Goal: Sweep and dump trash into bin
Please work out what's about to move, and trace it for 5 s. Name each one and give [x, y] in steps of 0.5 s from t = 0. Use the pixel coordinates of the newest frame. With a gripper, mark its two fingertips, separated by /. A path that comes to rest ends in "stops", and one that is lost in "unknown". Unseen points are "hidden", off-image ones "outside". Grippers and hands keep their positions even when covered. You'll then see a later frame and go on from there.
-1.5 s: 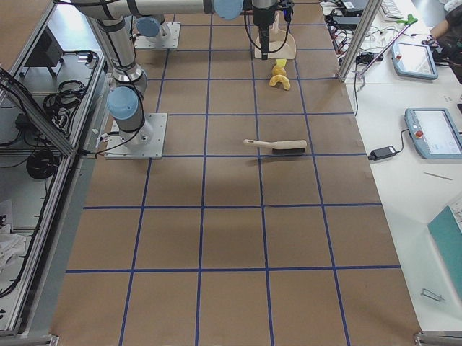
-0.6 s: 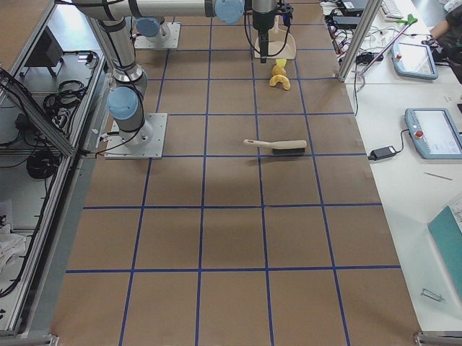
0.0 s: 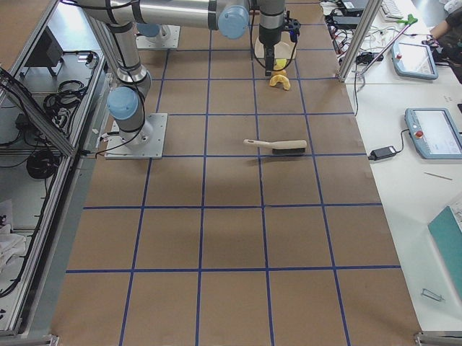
beige hand brush with black bristles: [280, 146] [280, 146] [280, 146] [280, 146] [280, 146] [281, 139] [283, 125] [286, 112] [291, 99] [291, 91] [288, 88]
robot's left gripper: outside outside/[251, 6] [254, 8]/[253, 18] [262, 13]/[255, 21] [270, 9]/[260, 15] [280, 18]/[266, 21] [281, 25]/[267, 26] [281, 26]/[268, 26] [278, 26]/[273, 26] stops
robot's right gripper: [267, 59]/[268, 75] [277, 94]/[278, 111] [270, 116]/[270, 132] [264, 130]/[264, 146] [259, 136]/[259, 150] [255, 141]/[255, 146] [259, 131]/[259, 136] [262, 107]/[262, 112] [268, 93]/[269, 98] [269, 93]/[269, 97] [265, 87]/[265, 91]

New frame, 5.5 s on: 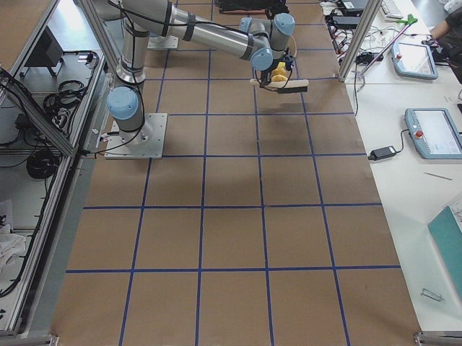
beige hand brush with black bristles: [284, 85] [281, 84] [279, 83] [278, 79] [277, 75] [274, 71] [271, 66] [270, 61] [270, 56] stops
orange croissant: [280, 81] [280, 80] [279, 79] [277, 74] [276, 70] [274, 66] [273, 63] [271, 57] [271, 53] stops
small orange bread roll: [279, 71] [278, 71] [278, 70] [276, 68] [274, 65] [274, 61] [273, 57] [273, 52] [272, 47] stops
yellow sponge piece: [281, 63] [281, 63] [281, 63] [281, 62] [282, 61] [282, 58] [282, 55] [283, 53] stops
robot's right gripper: [261, 83]/[262, 87] [259, 82]/[260, 85] [257, 81]/[258, 85] [257, 79]/[257, 82] [256, 73]/[256, 77] [254, 67]/[253, 71] [251, 63]/[250, 67] [249, 56]/[248, 59] [249, 48]/[248, 51] [249, 42]/[248, 45] [251, 45]/[249, 49]

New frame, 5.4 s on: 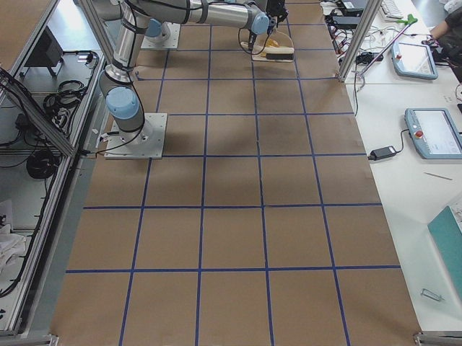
beige hand brush with black bristles: [272, 52] [283, 70] [294, 89] [292, 107] [290, 126] [289, 144] [287, 146] stops
robot's left gripper: [277, 28]/[272, 28] [278, 28]/[273, 28] [276, 12]/[270, 12] outside outside outside outside stops
robot's right gripper: [252, 49]/[252, 52] [260, 58]/[259, 62] [269, 86]/[270, 90] [270, 124]/[270, 128] [266, 142]/[265, 147] [263, 141]/[263, 146] [262, 142]/[262, 147] [260, 143]/[260, 148] [260, 140]/[260, 150] [263, 129]/[263, 147] [264, 96]/[265, 113]

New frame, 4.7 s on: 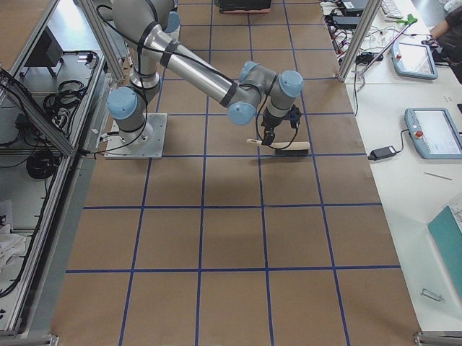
beige dustpan: hidden hidden [276, 12] [278, 22] [280, 36] [279, 41] [278, 41] stops
robot's left gripper: outside outside outside [278, 7]/[273, 7] [281, 22]/[276, 22] [281, 25]/[276, 25] [280, 25]/[275, 24] [280, 25]/[275, 24] [279, 25]/[274, 25] [278, 26]/[272, 26] [281, 23]/[272, 23]
robot's right gripper: [264, 121]/[264, 138] [261, 81]/[262, 97] [247, 57]/[247, 73] stops

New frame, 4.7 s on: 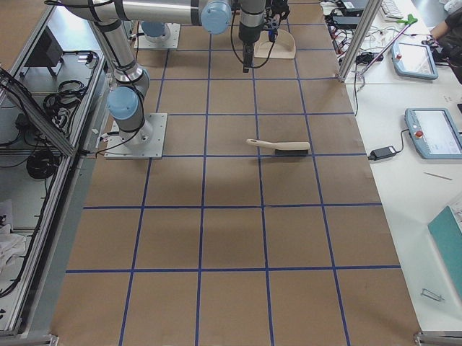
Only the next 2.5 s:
robot's left gripper: [279, 26]/[272, 25] [281, 19]/[272, 19] outside outside outside outside

